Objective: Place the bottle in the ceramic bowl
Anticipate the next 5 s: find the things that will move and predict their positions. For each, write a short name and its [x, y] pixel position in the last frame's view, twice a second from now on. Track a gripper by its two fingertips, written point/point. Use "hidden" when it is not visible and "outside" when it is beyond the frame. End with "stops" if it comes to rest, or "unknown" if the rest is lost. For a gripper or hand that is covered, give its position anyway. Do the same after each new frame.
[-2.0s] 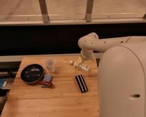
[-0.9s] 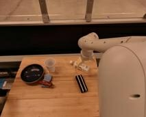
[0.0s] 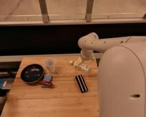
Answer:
small clear bottle with white cap: [81, 66] [81, 66] [81, 66] [81, 66] [81, 66] [81, 66] [81, 66] [81, 66] [81, 65] [80, 61] [78, 54]
robot's right gripper: [79, 66]/[92, 61] [78, 65]/[89, 57] [77, 63]/[87, 54] [77, 64]/[86, 55] [75, 65]/[84, 57] [76, 67]/[85, 59] [75, 68]/[83, 61] [75, 69]/[82, 63] [78, 67]/[80, 66] [79, 63]/[80, 62] [80, 55]/[80, 54]

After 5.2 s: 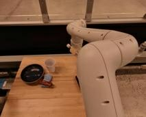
small clear bottle with white cap: [78, 51] [69, 50] [60, 49] [51, 48] [48, 48] [47, 49] [41, 50] [32, 53] [28, 57] [27, 61] [29, 63]
robot's right gripper: [77, 52]/[77, 52] [68, 49]/[68, 48] [58, 47]/[59, 46] [51, 48]/[51, 47] [49, 49]/[49, 48] [48, 49]/[49, 48] [42, 50]/[42, 50] [34, 53]/[35, 53] [30, 57]/[30, 57] [29, 61]/[29, 61] [32, 62]/[32, 62]

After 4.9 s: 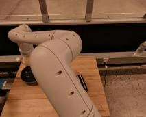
small clear bottle with white cap: [29, 62] [30, 65] [30, 66] [31, 68] [29, 70] [28, 71] [29, 72] [30, 72] [31, 72] stops
robot's right gripper: [31, 62]/[32, 61] [32, 65]/[33, 64] [33, 66]/[33, 65] [33, 67]/[33, 66] [32, 71]/[32, 70] [28, 76]/[32, 69] [27, 77]/[33, 66] [27, 77]/[33, 66] [27, 75]/[33, 64] stops

